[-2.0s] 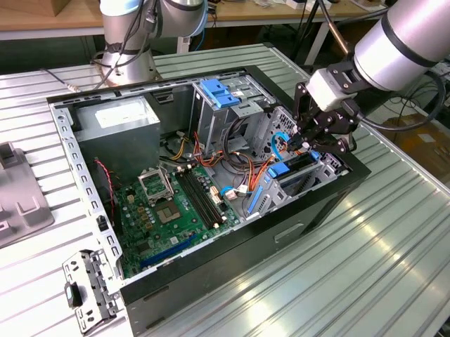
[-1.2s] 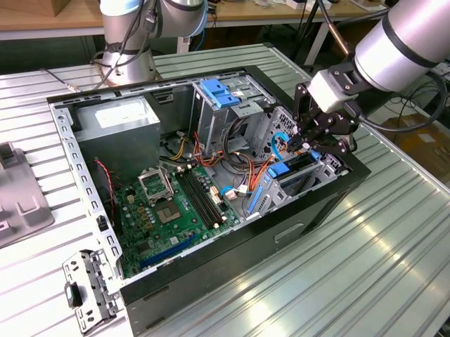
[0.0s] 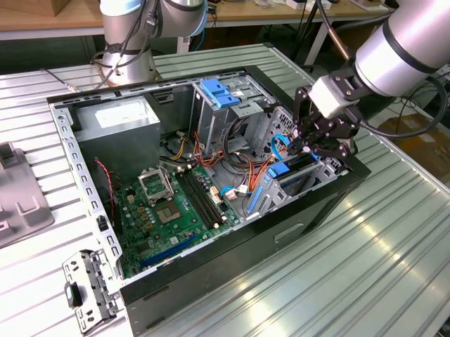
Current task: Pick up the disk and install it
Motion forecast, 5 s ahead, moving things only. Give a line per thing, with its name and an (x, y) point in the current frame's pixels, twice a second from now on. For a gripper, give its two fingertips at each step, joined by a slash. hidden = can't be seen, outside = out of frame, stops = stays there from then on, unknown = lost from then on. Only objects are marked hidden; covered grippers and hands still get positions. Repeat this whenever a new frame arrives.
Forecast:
gripper: (299, 143)/(301, 146) (299, 144)/(301, 147) (300, 145)/(302, 148) (301, 146)/(303, 149) (302, 147)/(304, 151) (303, 149)/(306, 152) stops

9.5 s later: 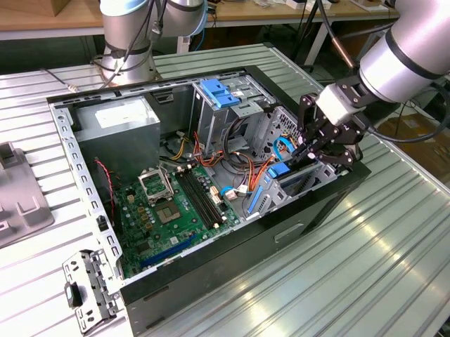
gripper: (305, 150)/(308, 154) (305, 151)/(307, 154) (305, 152)/(307, 155) (304, 151)/(308, 156) (303, 148)/(310, 158) (307, 141)/(314, 150) (307, 138)/(314, 148) (308, 143)/(309, 143) (307, 152)/(307, 152) (310, 147)/(311, 147) (316, 141)/(317, 142)

